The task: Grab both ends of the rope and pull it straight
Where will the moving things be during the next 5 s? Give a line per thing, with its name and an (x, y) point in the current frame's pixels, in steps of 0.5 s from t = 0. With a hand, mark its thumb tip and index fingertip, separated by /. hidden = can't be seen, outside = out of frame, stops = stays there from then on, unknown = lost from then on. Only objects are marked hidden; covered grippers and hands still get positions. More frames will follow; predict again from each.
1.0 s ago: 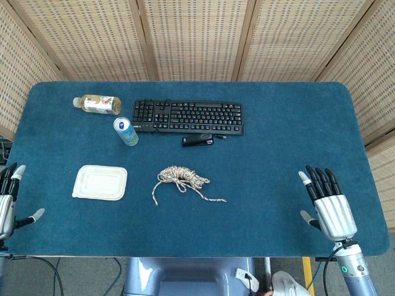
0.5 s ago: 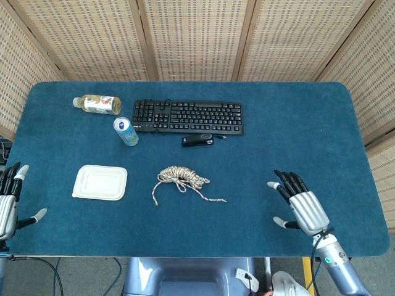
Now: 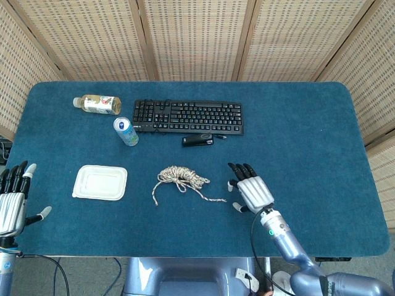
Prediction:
left robot hand: (49, 208)/(34, 165) (51, 208)/(37, 164) (52, 207)/(38, 164) (53, 207)/(40, 164) (62, 205)/(53, 163) (100, 198)/(105, 168) (154, 194)/(160, 189) (158, 197)/(164, 194) (162, 197)/(167, 196) stops
right robot hand: (234, 204)/(230, 189) (225, 204)/(222, 195) (222, 203)/(220, 197) (221, 202)/(219, 198) (219, 203)/(217, 199) (219, 203)/(217, 199) (219, 202)/(217, 199) (221, 202)/(219, 198) stops

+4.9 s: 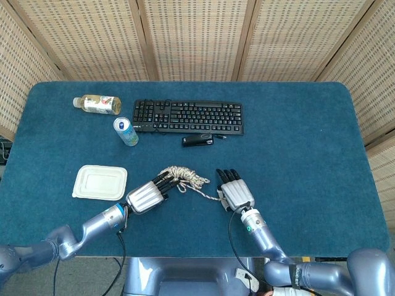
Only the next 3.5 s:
left robot hand: (163, 197)/(167, 196) (159, 193)/(163, 191) (141, 175)/(145, 172) (117, 164)/(121, 160) (101, 163)/(106, 158) (96, 171)/(102, 159) (88, 184)/(93, 153) (56, 206)/(47, 162)
right robot hand: (223, 201)/(222, 197) (224, 199)/(223, 195) (235, 191)/(234, 187) (260, 182)/(259, 178) (278, 181)/(277, 175) (281, 187)/(278, 173) (278, 191)/(273, 161) (290, 208)/(285, 169)

